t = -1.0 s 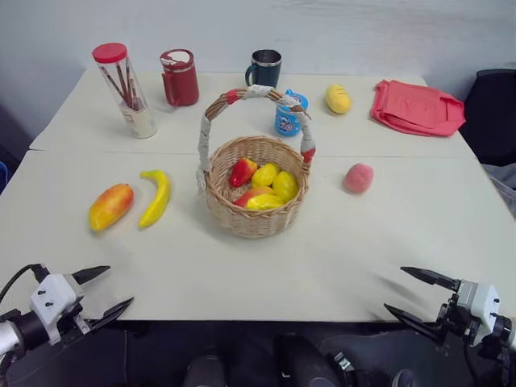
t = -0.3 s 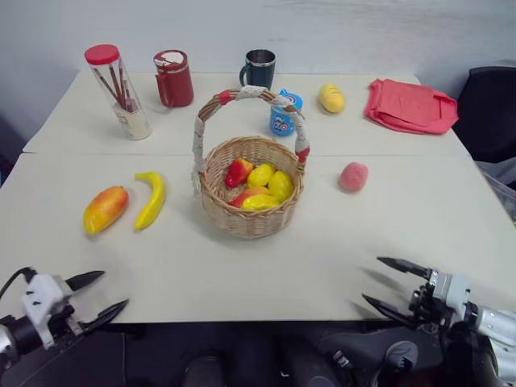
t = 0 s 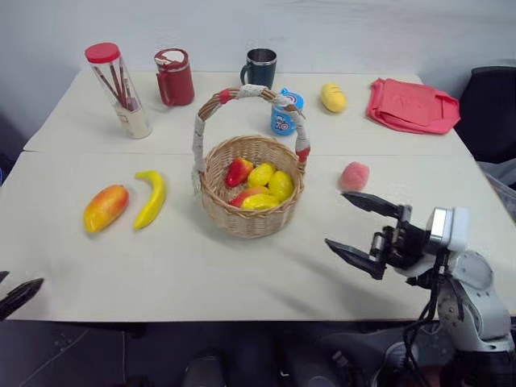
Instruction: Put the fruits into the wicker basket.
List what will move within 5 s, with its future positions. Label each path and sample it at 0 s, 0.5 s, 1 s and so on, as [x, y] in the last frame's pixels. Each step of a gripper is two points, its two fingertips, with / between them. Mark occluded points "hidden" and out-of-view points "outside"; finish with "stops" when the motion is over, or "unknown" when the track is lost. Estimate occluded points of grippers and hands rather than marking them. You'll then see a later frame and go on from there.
orange-yellow mango: [106, 208] [107, 207] [89, 212] [169, 198] [276, 184] [272, 180] [281, 181] [270, 180] stops
yellow banana: [153, 199] [155, 198] [148, 198] [156, 195] [158, 194] [155, 196] [164, 193] [153, 197] [178, 187] [243, 178] [238, 185]
pink peach: [354, 177] [358, 177] [352, 173] [358, 175] [359, 175] [356, 175] [367, 179] [355, 174] stops
wicker basket: [252, 179] [255, 178] [249, 176] [255, 175] [257, 175] [254, 176] [264, 177] [252, 176] stops
left gripper: [10, 272]/[44, 279] [84, 187]/[110, 194] [90, 201]/[117, 212] [159, 172]/[185, 199] [250, 145]/[272, 181] [64, 228]/[94, 248] [100, 199]/[127, 213] [153, 202]/[167, 211] [161, 204]/[175, 216] [223, 181]/[239, 200] [204, 168]/[223, 198]
right gripper: [341, 193]/[325, 239] [320, 177]/[306, 231] [318, 177]/[302, 228] [332, 178]/[310, 224] [343, 179]/[318, 222] [326, 198]/[312, 249] [316, 183]/[302, 238] [317, 181]/[300, 233] [339, 182]/[318, 229] [357, 187]/[332, 230] [389, 193]/[358, 226]

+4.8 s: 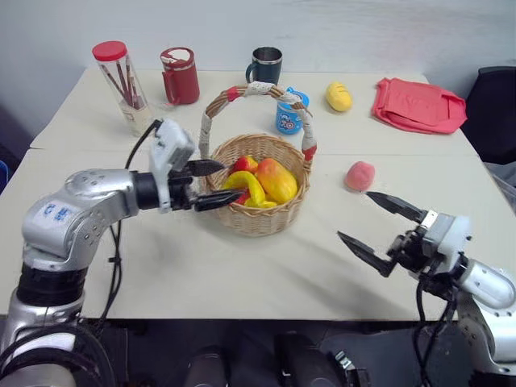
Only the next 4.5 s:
orange-yellow mango: [277, 181] [266, 180] [262, 179] [265, 179] [266, 178] [267, 178] [273, 176] [305, 173] [337, 169] [406, 156]
yellow banana: [242, 185] [233, 185] [229, 184] [231, 183] [232, 182] [234, 182] [243, 178] [275, 170] [307, 161] [377, 144]
pink peach: [360, 176] [349, 173] [348, 171] [358, 171] [314, 168] [231, 171] [223, 181] [256, 166] [289, 152] [364, 134]
wicker basket: [257, 177] [246, 177] [241, 177] [244, 175] [245, 174] [246, 174] [252, 171] [289, 162] [325, 153] [396, 138]
left gripper: [225, 166]/[246, 191] [173, 171]/[188, 210] [161, 175]/[173, 218] [171, 183]/[183, 225] [170, 188]/[186, 226] [160, 190]/[180, 223] [158, 191]/[178, 222] [172, 185]/[190, 218] [185, 180]/[202, 214] [198, 175]/[210, 210]
right gripper: [365, 193]/[337, 232] [425, 193]/[391, 217] [415, 157]/[385, 175] [385, 157]/[365, 170] [318, 151]/[303, 163] [250, 154]/[237, 177] [292, 176]/[288, 206] [329, 158]/[325, 176] [367, 141]/[362, 145] [431, 139]/[418, 146]

